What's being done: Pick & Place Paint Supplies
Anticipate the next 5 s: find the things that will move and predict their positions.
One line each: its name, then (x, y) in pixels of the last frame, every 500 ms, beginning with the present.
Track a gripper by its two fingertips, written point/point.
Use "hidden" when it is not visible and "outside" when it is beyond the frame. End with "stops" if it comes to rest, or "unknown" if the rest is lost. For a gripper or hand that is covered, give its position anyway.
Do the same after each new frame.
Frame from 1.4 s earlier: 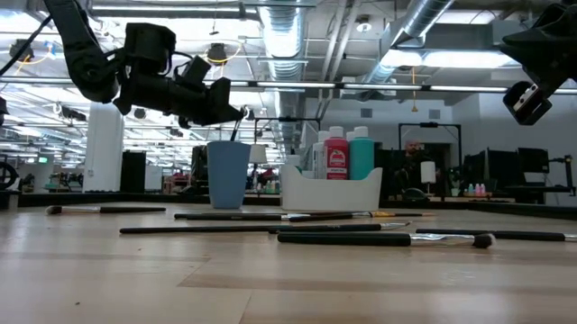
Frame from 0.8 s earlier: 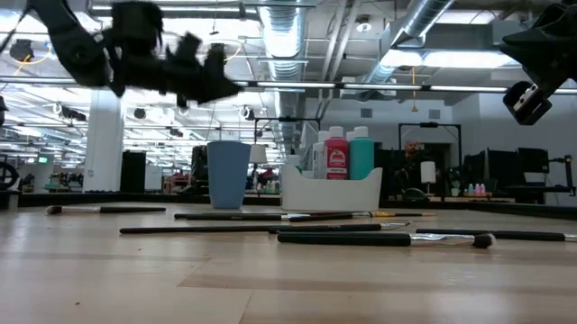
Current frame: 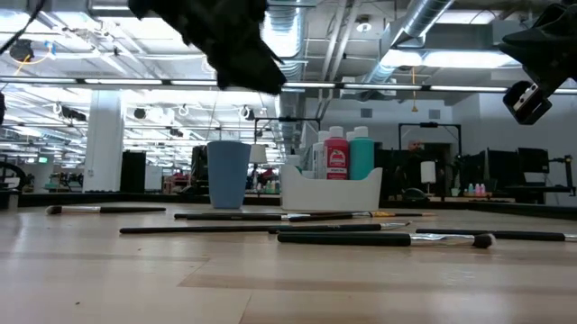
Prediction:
thin black paintbrush: (281, 214) (281, 214) (281, 214) (281, 214) (281, 214) (281, 214) (276, 174) (268, 106) (253, 74) (231, 96) (232, 117)
robot's left gripper: (282, 95)/(286, 87) (295, 168)/(299, 163) (304, 200)/(308, 198) (305, 199)/(307, 200) (305, 199)/(307, 200) (302, 221)/(304, 223) (300, 224)/(300, 224) (311, 115)/(311, 115) (259, 38)/(259, 38) (231, 68)/(231, 68) (244, 97)/(244, 97)

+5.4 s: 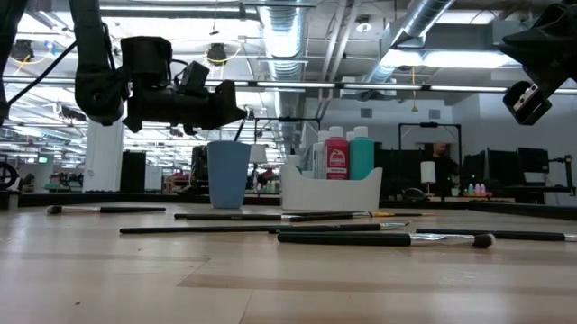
thin black paintbrush: (236, 215) (236, 215) (236, 215) (236, 215) (236, 215) (236, 215) (236, 215) (236, 215) (234, 216) (231, 215) (233, 176)
robot's left gripper: (247, 114)/(247, 114) (248, 114)/(252, 112) (265, 78)/(270, 73) (255, 112)/(259, 103) (283, 165)/(288, 159) (271, 199)/(274, 196) (273, 199)/(275, 199) (273, 209)/(275, 210) (272, 215)/(273, 217) (268, 221)/(269, 222) (281, 192)/(281, 192)

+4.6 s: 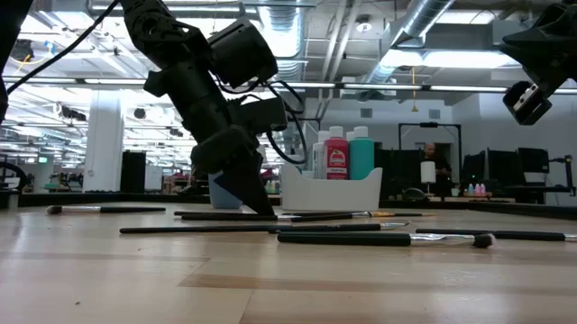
thin black paintbrush: (231, 214) (233, 166) (236, 118) (237, 87) (235, 117) (238, 129) hidden hidden hidden hidden hidden
robot's left gripper: (267, 222)/(267, 223) (286, 172)/(287, 172) (278, 48)/(278, 48) (243, 70)/(243, 70) (246, 101)/(246, 101) (248, 108)/(249, 107) (256, 96)/(261, 90) (263, 119)/(268, 111) (289, 172)/(295, 164) (279, 209)/(285, 206) (282, 209)/(286, 208)

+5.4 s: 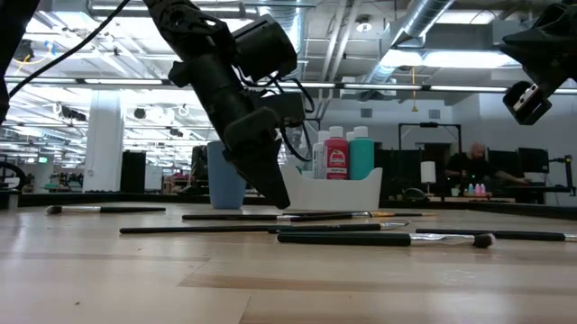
black paintbrush with silver ferrule: (244, 217) (250, 218) (257, 166) (264, 114) (246, 79) (240, 111) hidden hidden hidden hidden hidden
robot's left gripper: (284, 208)/(287, 207) (290, 223)/(292, 224) (281, 230)/(281, 230) (305, 119)/(305, 119) (258, 49)/(258, 49) (243, 79)/(243, 79) (250, 110)/(250, 110) (276, 68)/(280, 62) (324, 100)/(332, 92) (329, 163)/(336, 159) (334, 183)/(341, 179)

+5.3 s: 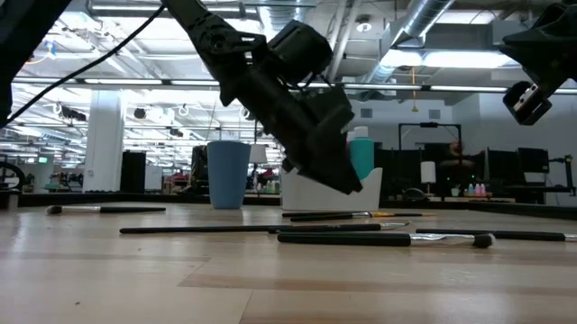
black paintbrush with silver ferrule: (333, 217) (333, 217) (334, 216) (332, 211) (327, 162) (309, 78) (274, 44) (254, 79) (234, 114) (236, 133) (236, 148)
robot's left gripper: (350, 192)/(359, 190) (348, 202)/(358, 201) (360, 218)/(371, 218) (358, 228)/(359, 228) (364, 154)/(364, 154) (346, 50)/(346, 50) (281, 31)/(281, 31) (237, 68)/(237, 68) (246, 92)/(246, 91) (250, 107)/(250, 106) (248, 112)/(253, 109)

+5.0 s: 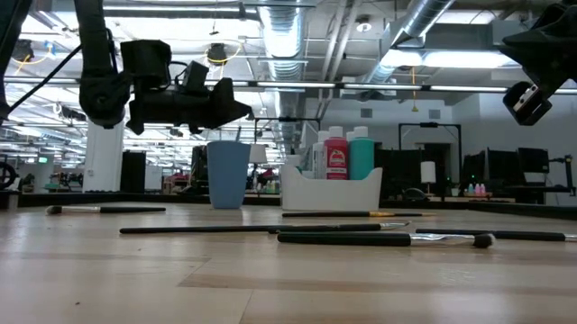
black paintbrush with gold ferrule: (339, 214) (339, 214) (339, 214) (339, 214) (351, 216) (382, 219) (404, 222) (415, 222) stops
robot's left gripper: (248, 112)/(253, 109) (289, 79)/(293, 73) (347, 119)/(354, 114) (338, 196)/(346, 194) (330, 211)/(338, 210) (343, 202)/(351, 197) (371, 144)/(381, 137) (330, 5)/outside outside outside outside
robot's right gripper: (503, 45)/(500, 50) (503, 46)/(500, 50) (503, 45)/(501, 49) (503, 45)/(501, 49) (503, 45)/(500, 50) (503, 45)/(500, 50) (503, 45)/(501, 49) (503, 46)/(500, 49) (496, 37)/(493, 40) (460, 53)/(460, 57) (455, 18)/(453, 32)

